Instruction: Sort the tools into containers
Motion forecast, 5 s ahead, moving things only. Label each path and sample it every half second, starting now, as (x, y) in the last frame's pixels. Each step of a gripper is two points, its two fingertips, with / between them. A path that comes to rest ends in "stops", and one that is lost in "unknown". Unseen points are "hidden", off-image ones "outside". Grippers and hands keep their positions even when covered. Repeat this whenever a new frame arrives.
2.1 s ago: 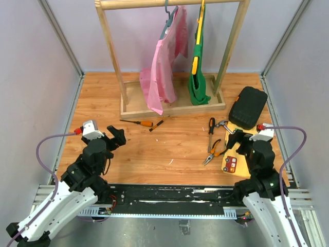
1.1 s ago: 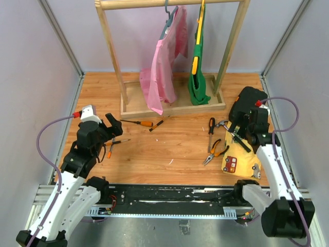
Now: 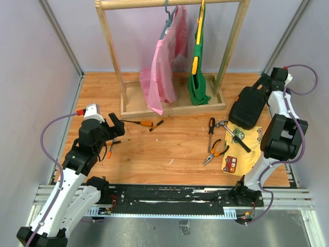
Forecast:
black tool case: (247, 108) (247, 108) (247, 108) (246, 108) (238, 116) (235, 118) (232, 120) (229, 121) (226, 123) (223, 124) (220, 126)
claw hammer: (233, 135) (233, 135) (233, 135) (233, 135) (227, 143) (226, 144) (225, 145) (224, 146) (223, 147) stops
orange-handled pliers: (215, 152) (215, 152) (215, 152) (215, 152) (215, 154) (214, 155) (214, 155) (213, 156) (213, 157) stops
black-handled screwdriver: (211, 131) (211, 131) (211, 131) (211, 131) (203, 131) (202, 131) (201, 130) (200, 130) (199, 130) stops
yellow cloth with car prints: (242, 152) (242, 152) (242, 152) (242, 152) (238, 156) (237, 157) (237, 157) stops
robot's left gripper: (105, 127)/(123, 122) (108, 127)/(125, 122) (109, 127)/(126, 123) (109, 127)/(127, 123) (110, 127)/(127, 123) (111, 128)/(128, 124) (124, 118)/(139, 115) (171, 122)/(186, 126) (198, 117)/(210, 123) (203, 123)/(216, 127) (205, 125)/(217, 128)
robot's right gripper: (254, 91)/(268, 102) (259, 87)/(273, 96) (259, 79)/(273, 88) (253, 85)/(266, 93) (245, 93)/(258, 102) (228, 107)/(241, 116) (230, 114)/(244, 123) (223, 127)/(236, 137) (223, 124)/(233, 134) (222, 123)/(230, 133) (222, 122)/(229, 131)

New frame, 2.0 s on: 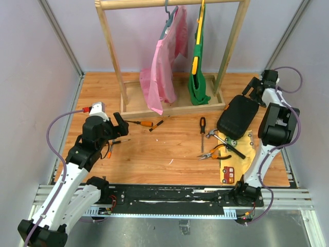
black tool case: (238, 117) (234, 118) (231, 120) (228, 121) (225, 123) (222, 124) (219, 126) (216, 128) (213, 129) (210, 131) (207, 132)
claw hammer: (226, 144) (225, 144) (225, 145) (224, 146) (223, 147) (223, 147) (222, 148) (221, 149) (220, 150) stops
orange-handled pliers: (215, 154) (214, 155) (214, 155) (213, 156) (213, 157) (212, 158) (212, 158) (212, 159) (211, 160) stops
black-handled screwdriver: (203, 131) (202, 131) (201, 130) (200, 130) (199, 130) (198, 130) (197, 130) (196, 129) (196, 129) stops
robot's left gripper: (110, 127)/(127, 123) (111, 128)/(128, 124) (129, 117)/(145, 116) (175, 120)/(190, 125) (198, 118)/(211, 124) (203, 124)/(216, 128) (205, 125)/(217, 128) (205, 126)/(217, 128) (204, 124)/(217, 125) (206, 124)/(217, 125) (201, 122)/(211, 123)
robot's right gripper: (243, 95)/(257, 104) (227, 108)/(240, 117) (230, 116)/(244, 125) (223, 127)/(235, 136) (223, 124)/(233, 134) (222, 123)/(230, 133) (222, 122)/(229, 131) (222, 125)/(230, 135) (221, 124)/(228, 133) (222, 122)/(230, 132) (216, 124)/(225, 131)

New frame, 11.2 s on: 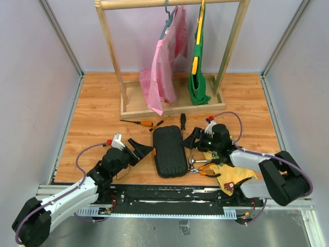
robot's left gripper: (145, 154)/(152, 147) (145, 155)/(152, 148) (146, 155)/(153, 148) (147, 155)/(154, 148) (149, 155)/(156, 148) (150, 154)/(157, 147) (150, 155)/(157, 147) (150, 155)/(157, 147) (150, 155)/(156, 148) (149, 155)/(156, 148) (153, 154)/(158, 147)
robot's right gripper: (181, 143)/(190, 145) (174, 146)/(186, 146) (174, 145)/(180, 145) (176, 145)/(181, 146) (177, 145)/(179, 146) (177, 145)/(182, 148) (172, 144)/(184, 144) (173, 146)/(180, 146) (174, 145)/(180, 146) stops

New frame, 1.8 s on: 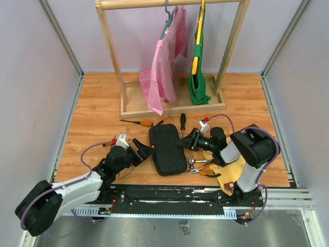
robot's left gripper: (148, 156)/(156, 149) (150, 154)/(157, 147) (150, 154)/(157, 147) (150, 155)/(157, 147) (150, 155)/(157, 148) (149, 155)/(156, 148) (151, 156)/(157, 148) (154, 153)/(158, 147) (153, 153)/(158, 147) (155, 149)/(161, 144) (154, 147)/(159, 144)

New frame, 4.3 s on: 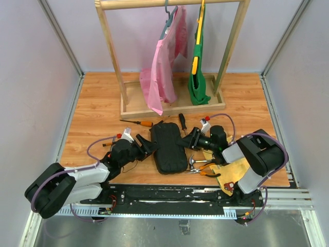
robot's left gripper: (154, 151)/(159, 146) (154, 147)/(159, 144) (154, 147)/(159, 145) (150, 148)/(157, 145) (143, 150)/(151, 147) (140, 153)/(150, 149) (146, 155)/(156, 149) (150, 155)/(158, 148) (152, 154)/(159, 147) stops

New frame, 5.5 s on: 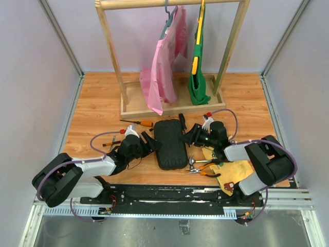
robot's left gripper: (153, 148)/(161, 143) (150, 147)/(158, 142) (148, 149)/(158, 143) (148, 150)/(156, 143) (154, 150)/(160, 143) (154, 150)/(159, 144) (153, 146)/(160, 141) (152, 146)/(157, 141) (142, 147)/(151, 140) (141, 148)/(148, 144) (143, 148)/(152, 144)
robot's right gripper: (180, 139)/(184, 140) (179, 139)/(184, 140) (179, 139)/(184, 140) (179, 139)/(184, 140) (179, 139)/(184, 140) (179, 139)/(184, 140) (179, 139)/(184, 140) (179, 139)/(184, 140) (179, 139)/(184, 140) (181, 140)/(187, 141) (185, 142)/(194, 142)

